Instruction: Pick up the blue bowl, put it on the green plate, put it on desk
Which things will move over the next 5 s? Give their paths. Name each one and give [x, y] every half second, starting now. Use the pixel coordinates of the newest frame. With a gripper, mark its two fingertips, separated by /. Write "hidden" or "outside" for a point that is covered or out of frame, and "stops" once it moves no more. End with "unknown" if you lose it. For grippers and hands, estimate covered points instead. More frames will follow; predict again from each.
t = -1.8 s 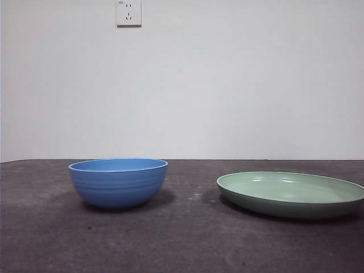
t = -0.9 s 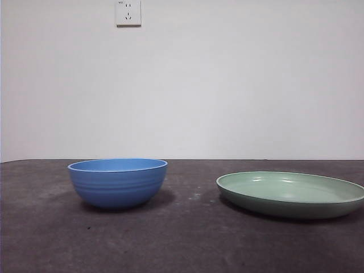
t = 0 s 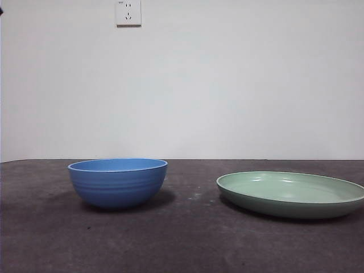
blue bowl: [118, 183] [118, 183] [118, 183] [118, 183] [118, 183] [118, 183] [121, 174] [170, 115] [245, 132] [273, 169] [284, 179]
left gripper: [0, 14]/[2, 11] [2, 16]/[11, 3] outside [23, 52]/[60, 18] [44, 112]/[83, 92] [65, 164]/[96, 157] [78, 165]/[93, 163] [128, 107]/[136, 106] [199, 127]/[207, 125] [228, 163]/[235, 162] [233, 173]/[250, 169]

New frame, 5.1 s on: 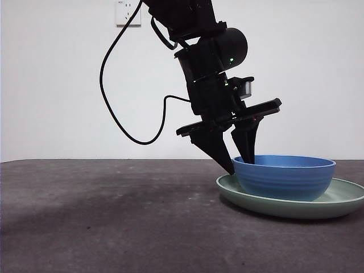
blue bowl: [284, 179] [284, 179] [284, 179] [284, 179] [284, 179] [284, 179] [284, 179] [284, 179] [284, 179] [284, 179] [271, 168]
green plate: [291, 195] [291, 195] [291, 195] [291, 195] [291, 195] [291, 195] [291, 195] [291, 195] [291, 195] [291, 194] [282, 184]
left gripper: [233, 174]/[252, 169] [209, 79]/[227, 72] outside [76, 21]/[85, 0] [76, 26]/[86, 0] stops
right gripper: outside outside outside outside outside outside [351, 111]/[363, 120] [335, 164]/[363, 173] [334, 187]/[356, 189] [341, 192]/[351, 192] [331, 173]/[342, 174]

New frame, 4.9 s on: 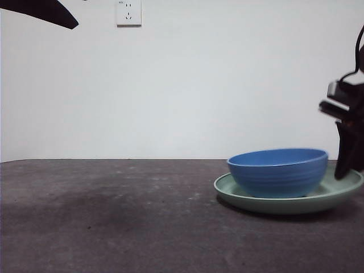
blue bowl: [278, 173] [246, 144] [214, 116] [173, 140] [162, 169] [162, 177] stops
green plate: [288, 190] [255, 161] [221, 133] [180, 157] [170, 186] [171, 194] stops
right gripper: [337, 179]/[348, 180] [306, 152]/[317, 152] [274, 126]/[285, 125] [237, 152]/[246, 151] [228, 179]/[238, 178] [228, 181]/[242, 185] [233, 155]/[252, 165] [257, 80]/[277, 92] [290, 3]/[307, 25] [307, 0]/[322, 17] [314, 1]/[322, 11]

